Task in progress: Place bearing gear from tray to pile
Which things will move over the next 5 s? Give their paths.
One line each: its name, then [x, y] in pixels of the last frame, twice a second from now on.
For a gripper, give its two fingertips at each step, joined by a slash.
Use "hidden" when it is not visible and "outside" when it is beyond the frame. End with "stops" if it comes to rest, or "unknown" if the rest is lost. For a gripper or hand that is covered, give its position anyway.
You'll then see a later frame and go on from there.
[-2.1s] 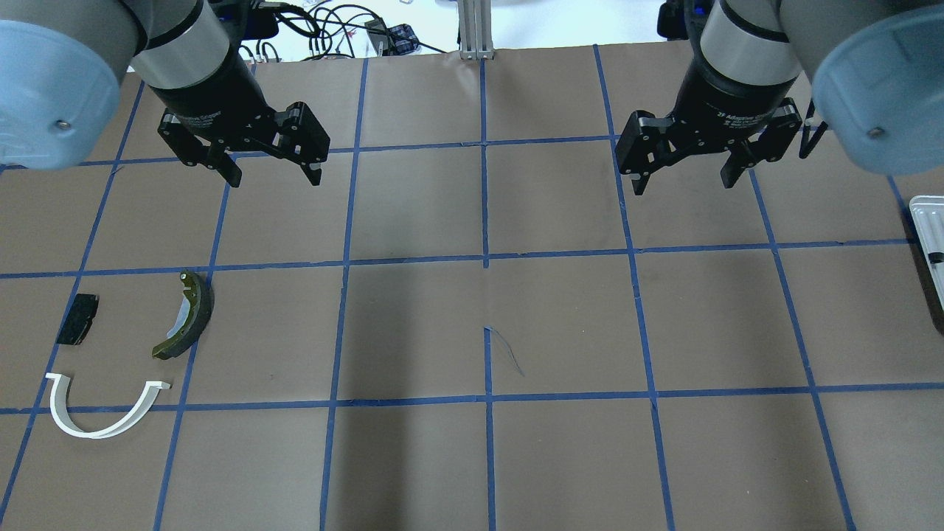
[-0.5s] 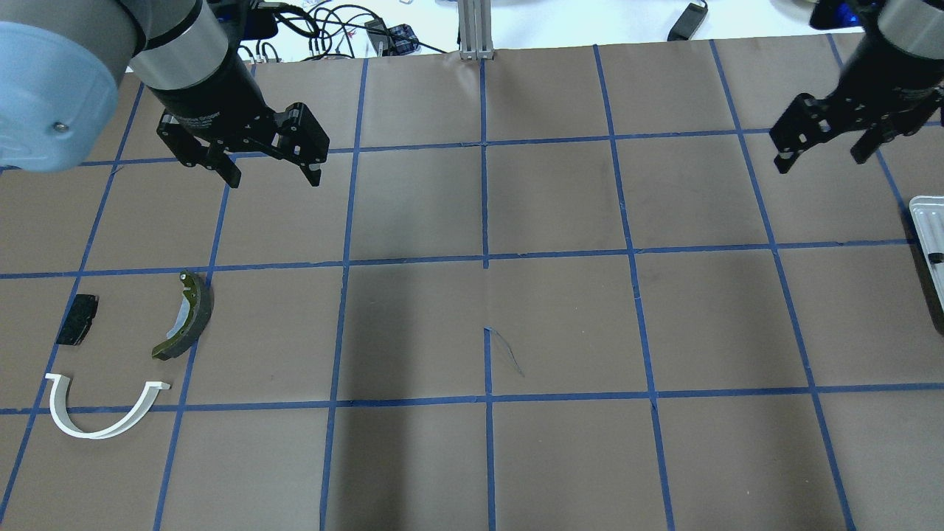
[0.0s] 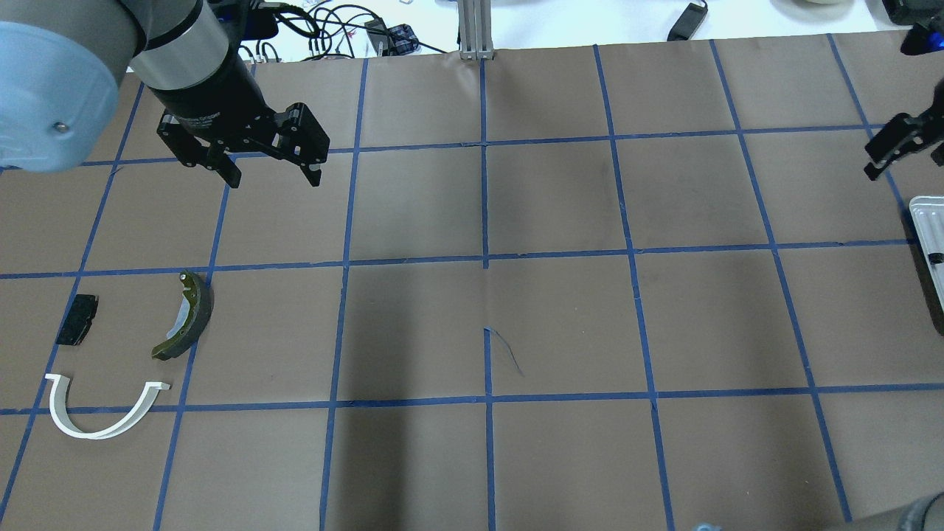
small black bearing gear: hidden hidden hidden hidden hidden hidden hidden [779, 210] [617, 254] [487, 305] [459, 321]
robot's right gripper: [922, 188]/outside outside outside outside outside outside [933, 208]/[939, 205] [781, 207]/[788, 205] [605, 252]/[614, 251] [481, 308]/[489, 308] [457, 324]/[466, 325]

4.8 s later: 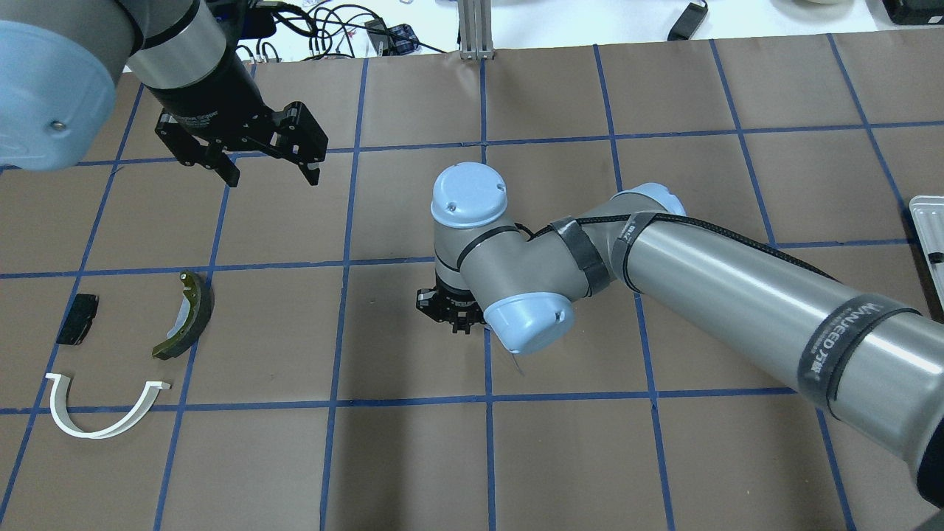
small black bearing gear: [460, 326] [456, 314] [456, 313] [456, 313] [456, 313] [456, 313] [455, 312] [451, 308] [447, 304] [437, 296] [344, 270]
small black bearing gear: [937, 257] [937, 257] [937, 257] [937, 257] [937, 257] [937, 257] [937, 257] [937, 256] [938, 256] [939, 252] [856, 232]
robot's left gripper: [241, 181]/[314, 179] [241, 181]/[314, 179] [261, 199]/[332, 196] [356, 251]/[420, 247] [413, 293]/[469, 290] [421, 309]/[474, 305] [424, 313]/[476, 309] [432, 317]/[470, 314] [447, 316]/[455, 315] [436, 298]/[444, 298] [346, 264]/[354, 264]
robot's right gripper: [460, 327]/[469, 327] [448, 304]/[484, 307] [524, 250]/[580, 244] [688, 224]/[735, 201] [839, 236]/[871, 202] [943, 262]/outside outside outside outside outside [902, 235]/[904, 229]

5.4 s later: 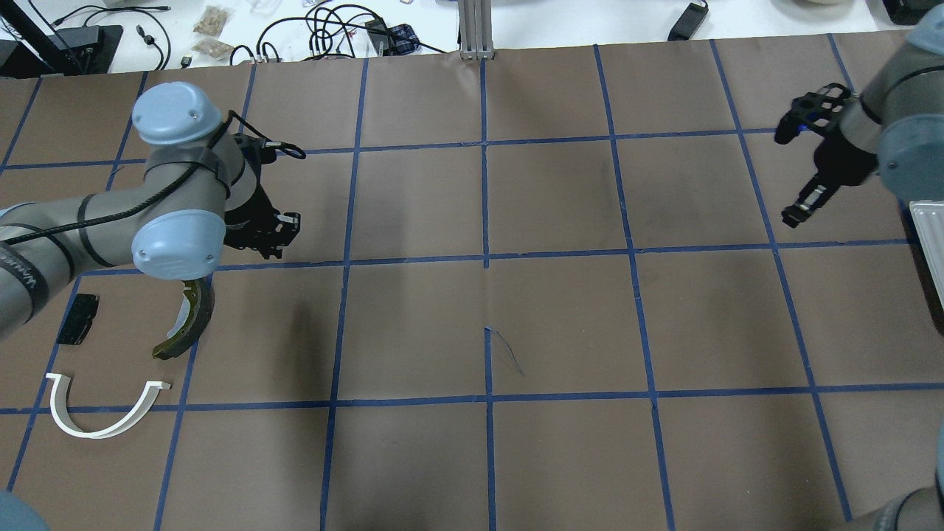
small black bearing gear: [273, 251] [177, 264] [117, 283] [144, 294] [167, 286] [171, 279] stops
small black bearing gear: [791, 217] [634, 244] [492, 301] [445, 324] [440, 323] [440, 322] [440, 322] [440, 322] [440, 322] [440, 322] [433, 314]
robot's left gripper: [270, 254]/[278, 254] [163, 270]/[171, 270] [116, 287]/[123, 287] [109, 294]/[137, 292] [99, 281]/[150, 279] [182, 255]/[237, 251] [323, 270]/[378, 259] [404, 317]/[457, 308] [415, 327]/[464, 318] [422, 326]/[454, 320] [432, 317]/[440, 315]
robot's right gripper: [793, 222]/[798, 217] [617, 254]/[624, 250] [483, 308]/[492, 306] [438, 327]/[449, 327] [444, 277]/[494, 281] [533, 218]/[599, 221] [598, 170]/[673, 169] [633, 183]/[709, 178] [646, 187]/[722, 177] [646, 187]/[722, 177] [640, 177]/[716, 169]

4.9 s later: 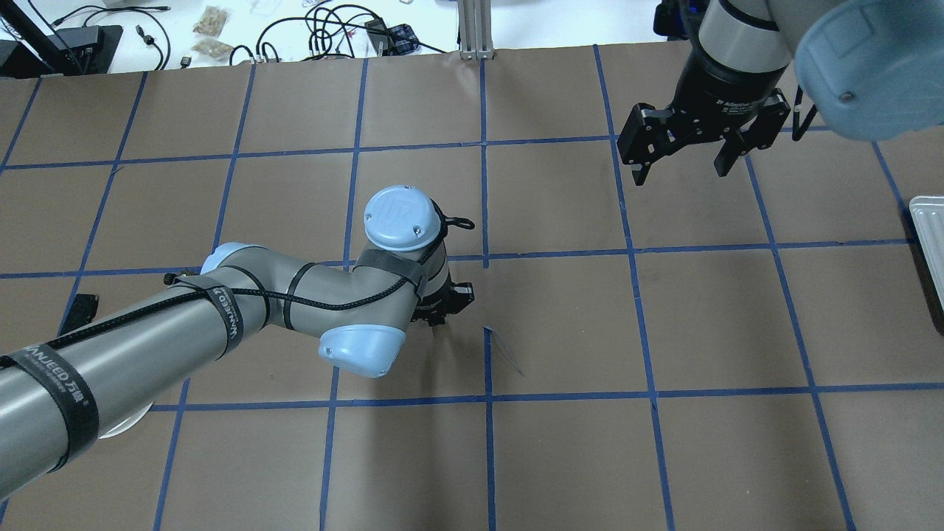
small black bearing gear: [437, 319] [374, 277] [253, 260] [160, 267] [142, 283] [165, 292] stops
robot's left gripper: [433, 320]/[441, 318] [379, 278]/[386, 276] [250, 256]/[258, 256] [139, 272]/[147, 273] [124, 283]/[133, 283] [100, 281]/[147, 281] [93, 251]/[150, 253] [141, 193]/[214, 188] [216, 196]/[294, 194] [228, 195]/[304, 193] [229, 197]/[305, 195]
robot's right gripper: [641, 179]/[718, 171] [645, 164]/[723, 153] [642, 160]/[720, 151] [633, 162]/[711, 157] [637, 168]/[717, 163] [638, 174]/[718, 169] stops

